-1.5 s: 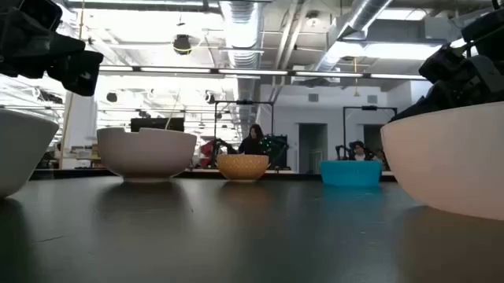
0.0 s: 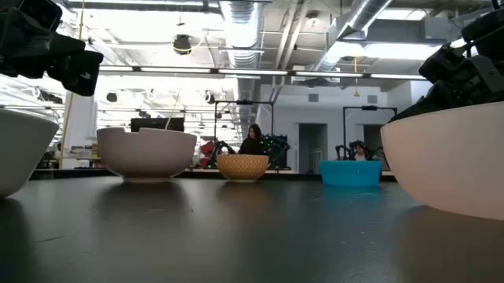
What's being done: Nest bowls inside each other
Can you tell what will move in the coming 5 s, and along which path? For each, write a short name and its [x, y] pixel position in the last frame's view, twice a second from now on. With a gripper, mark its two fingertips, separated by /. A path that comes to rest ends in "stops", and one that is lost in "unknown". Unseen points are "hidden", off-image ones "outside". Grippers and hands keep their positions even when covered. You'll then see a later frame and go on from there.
light pink bowl: [466, 160] [466, 160] [466, 160] [466, 160] [466, 160] [466, 160] [442, 135] [402, 94] [362, 53] [287, 74] [212, 94]
right gripper: [386, 126]/[391, 126] [383, 107]/[387, 104] [379, 88]/[384, 82] [371, 58]/[377, 48] [389, 71]/[400, 64] [426, 119]/[444, 119] [442, 112]/[460, 116] [443, 70]/[459, 75] [445, 28]/[457, 33] [352, 63]/[361, 66] [259, 98]/[265, 100]

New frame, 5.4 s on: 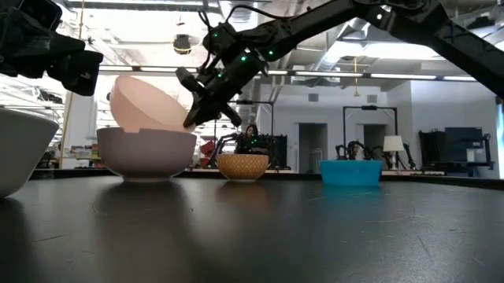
light pink bowl: [152, 110] [153, 122] [154, 133] [154, 140] [148, 142] [143, 142] [143, 141] [143, 142] [146, 145] stops
right gripper: [184, 126]/[188, 127] [180, 117]/[187, 121] [176, 109]/[186, 115] [174, 106]/[182, 111] [172, 121]/[176, 123] [167, 129]/[171, 131] [155, 118]/[158, 120] [139, 107]/[143, 109] [135, 121]/[138, 124] [157, 94]/[161, 97] [164, 130]/[167, 132]

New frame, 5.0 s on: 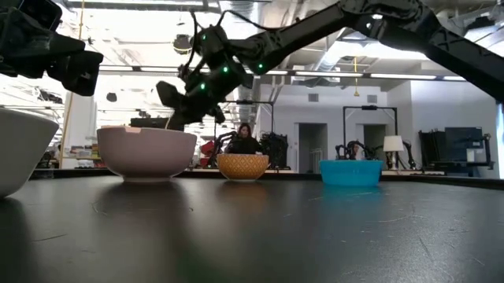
pale grey bowl: [14, 152] [14, 152] [14, 152] [14, 152] [14, 152] [14, 152] [15, 152] [31, 128] [73, 120] [121, 117] [154, 115]
right gripper: [164, 130]/[167, 132] [166, 126]/[169, 127] [179, 129]/[183, 130] [152, 93]/[155, 95] outside [0, 51]/[4, 59] [0, 111]/[1, 111] [9, 104]/[16, 100] [54, 100]/[61, 97] [107, 102]/[113, 100] [143, 104]/[149, 104]

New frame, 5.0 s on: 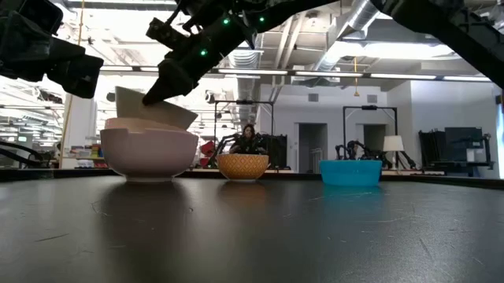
pale grey bowl: [154, 115] [150, 119] [151, 120] [150, 127] stops
orange patterned bowl: [243, 167] [243, 167] [243, 167] [243, 167] [243, 167] [243, 167] [243, 167] [247, 160] [229, 143] [193, 124] [164, 110]
right gripper: [143, 104]/[149, 104] [141, 107]/[146, 106] [143, 108]/[148, 108] [149, 112]/[156, 112] [192, 98]/[192, 91] [223, 137]/[229, 136] [237, 160]/[243, 160] [238, 162]/[244, 159] [215, 146]/[221, 144] [176, 124]/[182, 122] [145, 107]/[151, 107]

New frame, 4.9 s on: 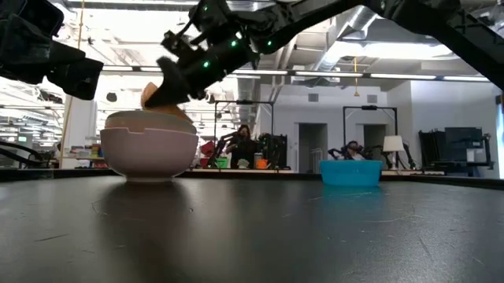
pale grey bowl: [150, 130] [150, 133] [150, 136] [149, 140] stops
orange patterned bowl: [165, 108] [163, 118] [159, 126] hidden hidden hidden hidden hidden hidden hidden hidden
blue plastic bowl: [350, 173] [350, 173] [350, 173] [350, 173] [351, 173] [352, 173] [353, 173] [362, 167] [371, 169] [373, 173] [373, 173]
right gripper: [145, 106]/[151, 105] [144, 113]/[151, 112] [143, 118]/[150, 118] [212, 107]/[218, 105] [294, 110]/[297, 106] [338, 166]/[342, 163] [333, 166]/[336, 163] [327, 165]/[334, 163] [330, 175]/[338, 172] [333, 175]/[343, 171] [340, 175]/[352, 171]

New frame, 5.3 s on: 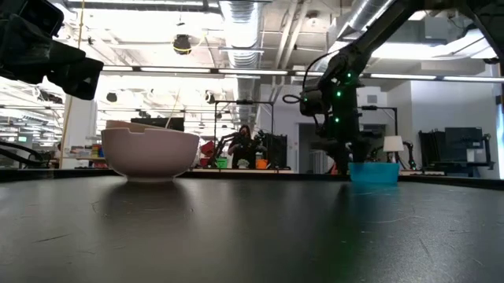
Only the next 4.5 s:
blue plastic bowl: [373, 173] [317, 142] [201, 67] [168, 95] [164, 117] [163, 124] [161, 128] [159, 133] stops
right gripper: [344, 175]/[358, 171] [300, 141]/[307, 137] [188, 63]/[193, 60] [153, 98]/[158, 95] [151, 121]/[157, 118] [156, 127]/[162, 125] [171, 120]/[179, 120] [197, 103]/[206, 105] [270, 69]/[275, 66] [339, 75]/[343, 71]

